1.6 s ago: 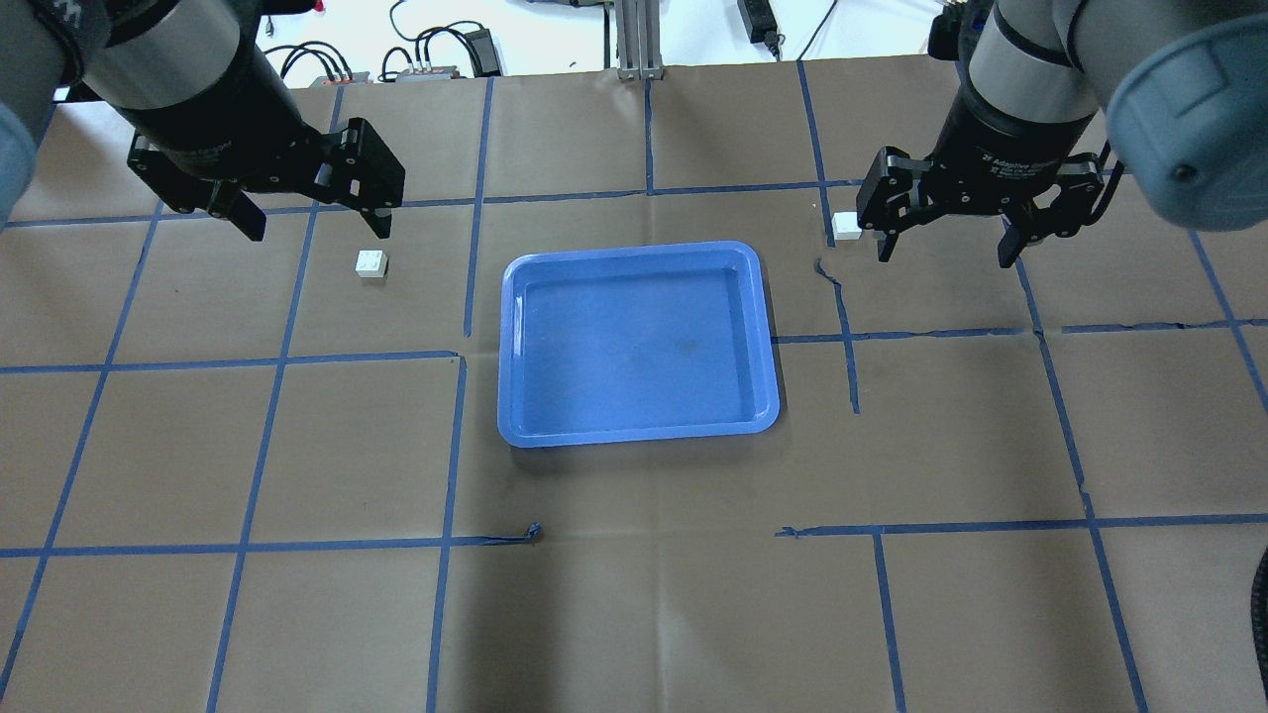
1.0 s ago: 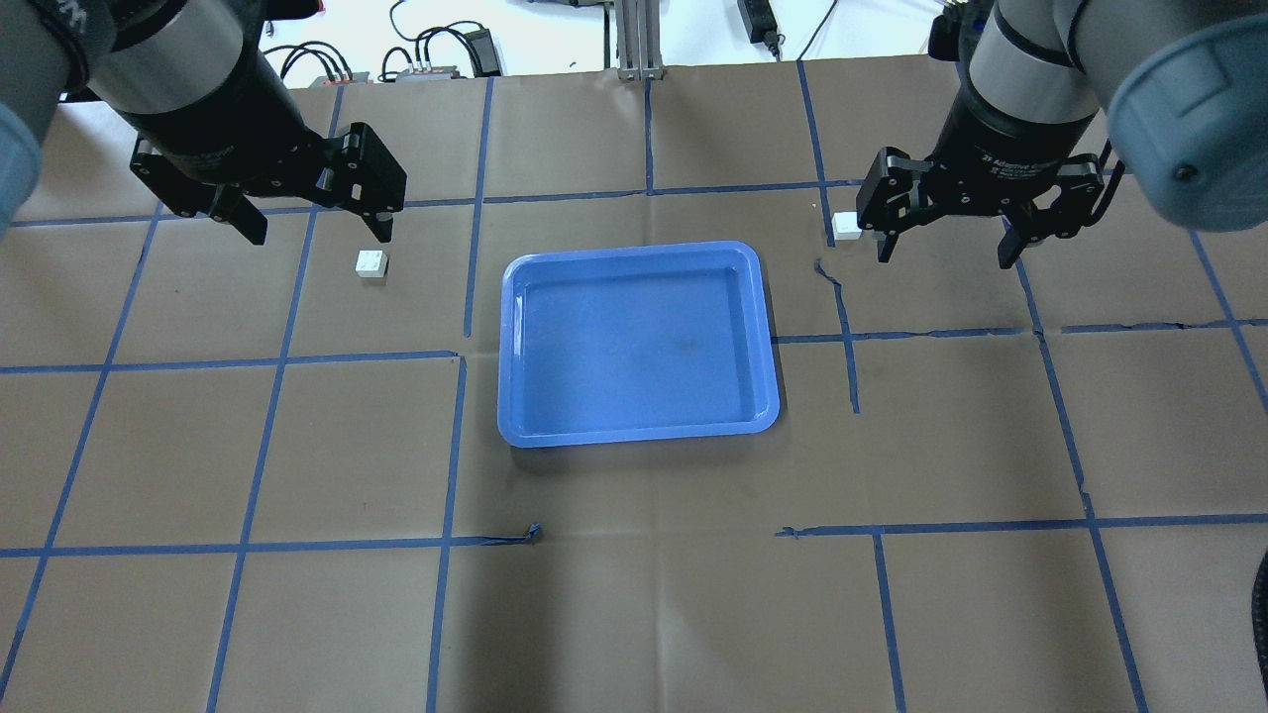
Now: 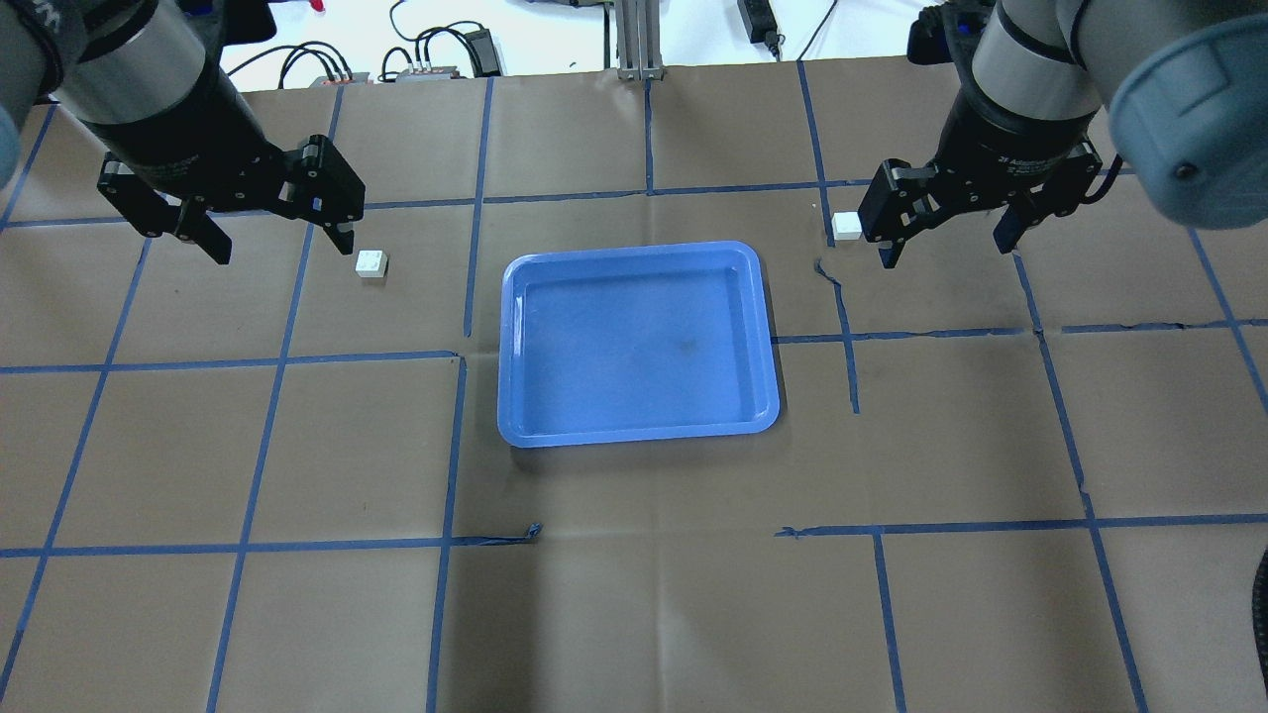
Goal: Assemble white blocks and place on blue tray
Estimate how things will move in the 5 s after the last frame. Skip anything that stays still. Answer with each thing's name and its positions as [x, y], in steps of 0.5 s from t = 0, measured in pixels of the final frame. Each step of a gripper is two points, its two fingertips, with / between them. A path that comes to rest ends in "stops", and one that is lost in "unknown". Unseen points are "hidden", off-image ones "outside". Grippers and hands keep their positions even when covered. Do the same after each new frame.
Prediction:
white block: [371, 263] [371, 263] [371, 263] [371, 263] [371, 263] [371, 263] [371, 263] [371, 263] [459, 263] [546, 283] [567, 310]
robot's left gripper: [241, 257]/[351, 247] [284, 257]/[376, 251] [286, 250]/[362, 248] [304, 232]/[372, 231] [322, 236]/[385, 236] [336, 251]/[396, 250] [352, 257]/[392, 256] [368, 255]/[392, 255] [457, 252]/[481, 256] [572, 286]/[590, 302] [623, 314]/[628, 337]
robot's right gripper: [889, 259]/[994, 246] [902, 269]/[983, 219] [898, 247]/[949, 179] [899, 199]/[919, 126] [906, 156]/[909, 87] [922, 157]/[907, 95] [894, 194]/[875, 139] [881, 216]/[863, 164] [870, 231]/[857, 180] [863, 246]/[851, 195] [860, 244]/[850, 199]

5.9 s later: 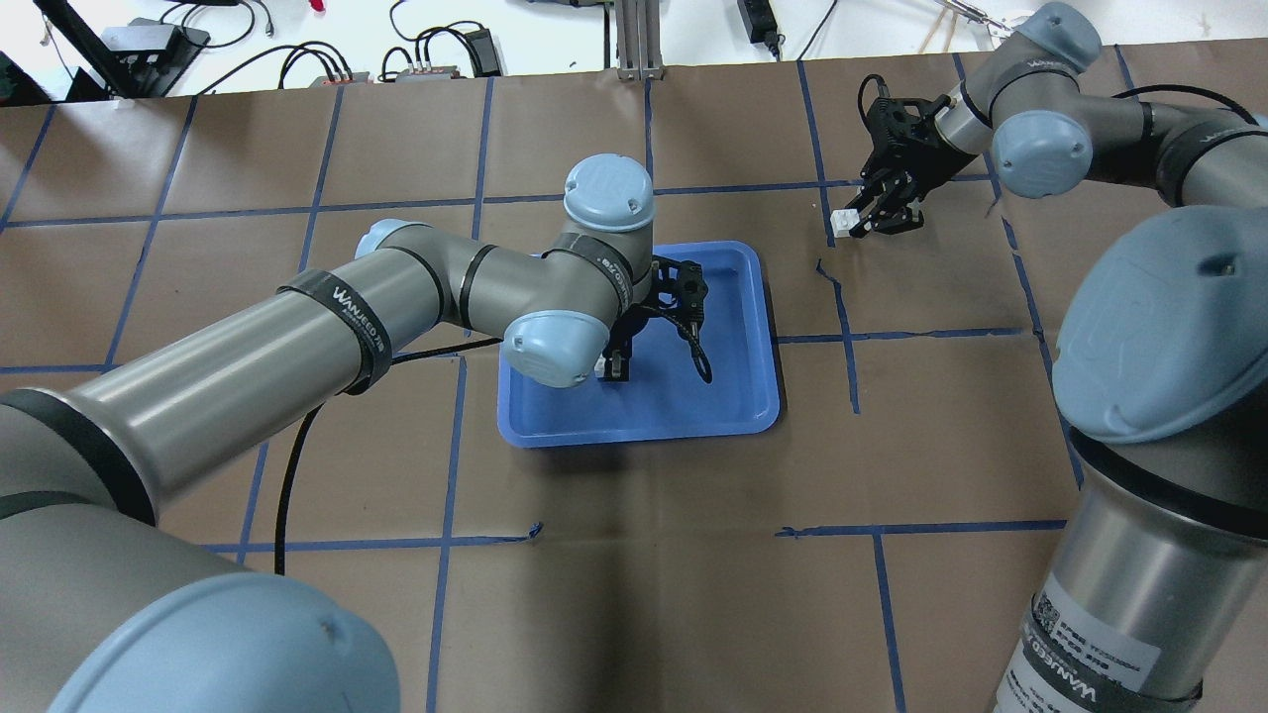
white block: [844, 222] [858, 189] [868, 167] [865, 183] [844, 219] [778, 243] [718, 278] [666, 317] [652, 330] [645, 340] [637, 348]
robot's left gripper: [619, 350]/[619, 373] [622, 339]/[622, 379] [619, 321]/[620, 380] [595, 305]/[597, 373] [515, 288]/[528, 367] [379, 266]/[419, 345] [235, 230]/[319, 282] [230, 240]/[340, 241] [244, 246]/[357, 236] stops
robot's right gripper: [855, 231]/[851, 211] [864, 200]/[861, 180] [881, 175]/[878, 153] [879, 199]/[876, 177] [860, 235]/[857, 212] [786, 257]/[785, 234] [706, 289]/[707, 265] [673, 329]/[674, 304] [661, 345]/[663, 320] [652, 353]/[655, 329] [642, 362]/[645, 338]

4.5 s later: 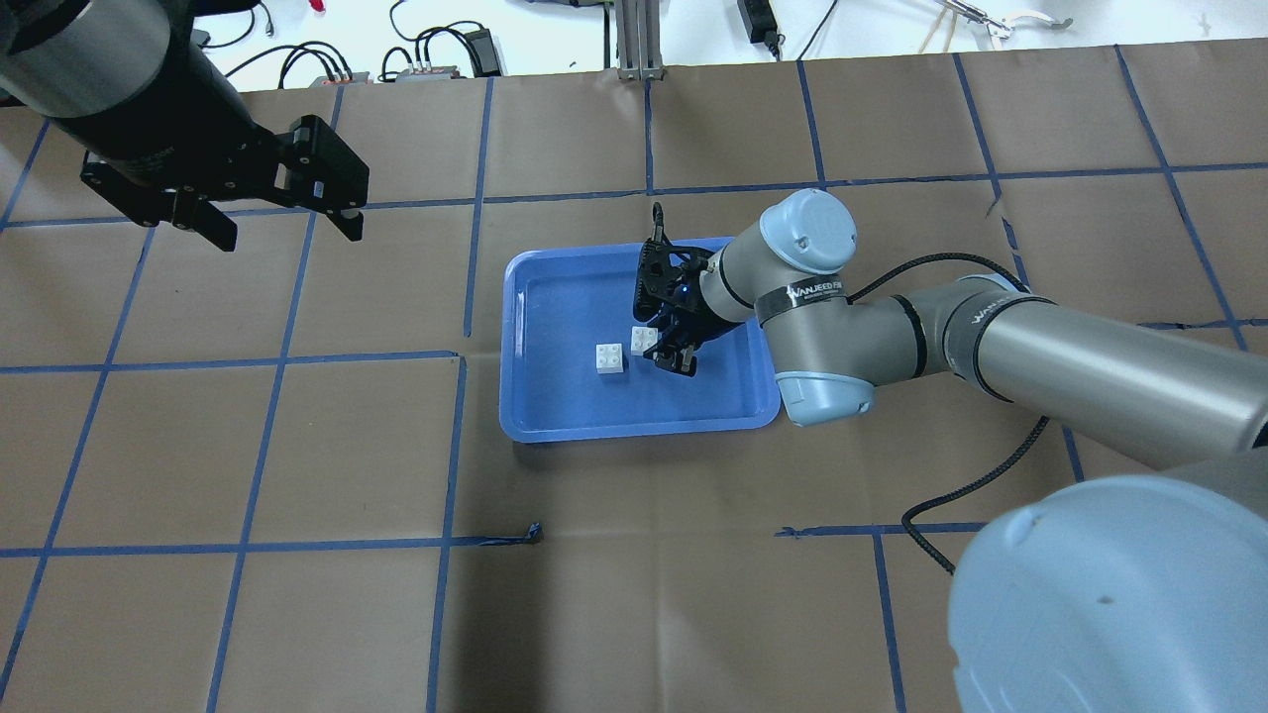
robot's left gripper: [244, 242]/[358, 231] [242, 239]/[356, 228] [240, 238]/[354, 227] [245, 228]/[359, 217] [248, 216]/[361, 204] stops
robot's right gripper: [651, 354]/[654, 331] [642, 362]/[645, 338] [643, 364]/[645, 340] [641, 364]/[644, 340] [642, 364]/[644, 341] [642, 366]/[645, 342] [641, 368]/[644, 344] [641, 369]/[643, 345] [640, 370]/[643, 346] [639, 376]/[645, 340] [640, 384]/[649, 323]

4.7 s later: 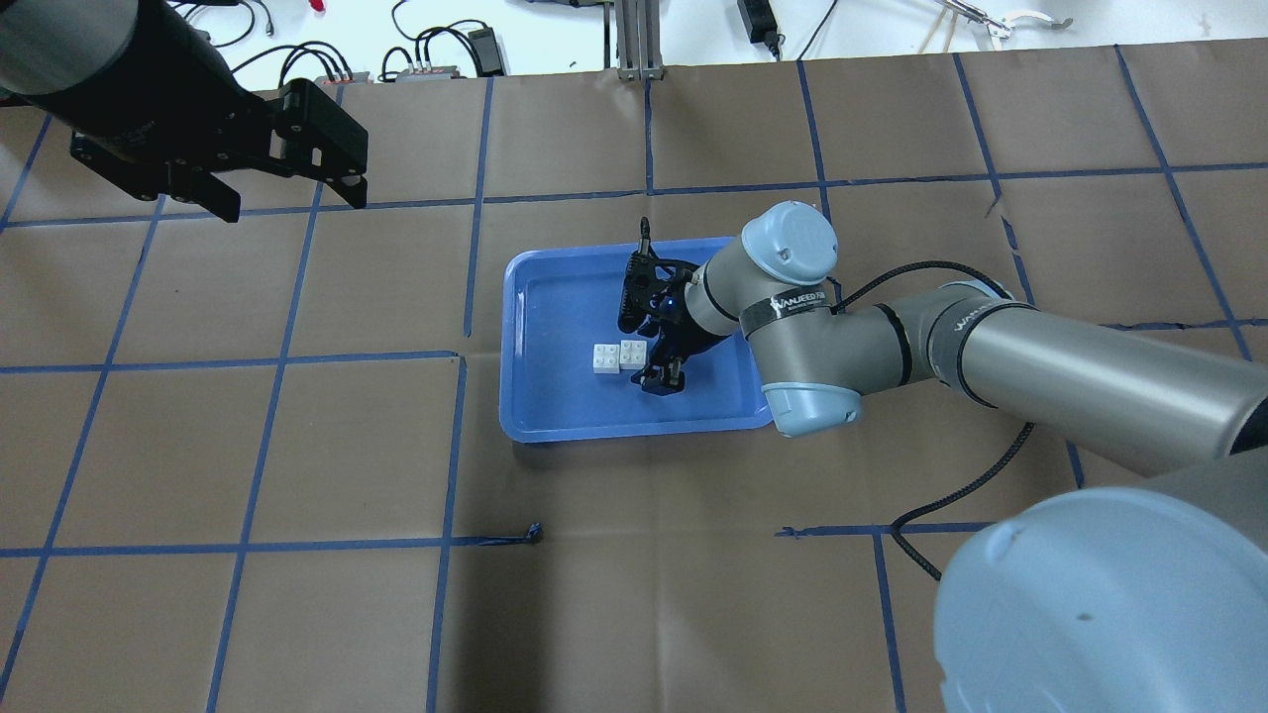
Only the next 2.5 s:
robot's right gripper: [639, 380]/[646, 335] [641, 381]/[651, 319] [655, 358]/[669, 298] [706, 300]/[746, 246] [805, 250]/[885, 221] [886, 220]/[994, 212]

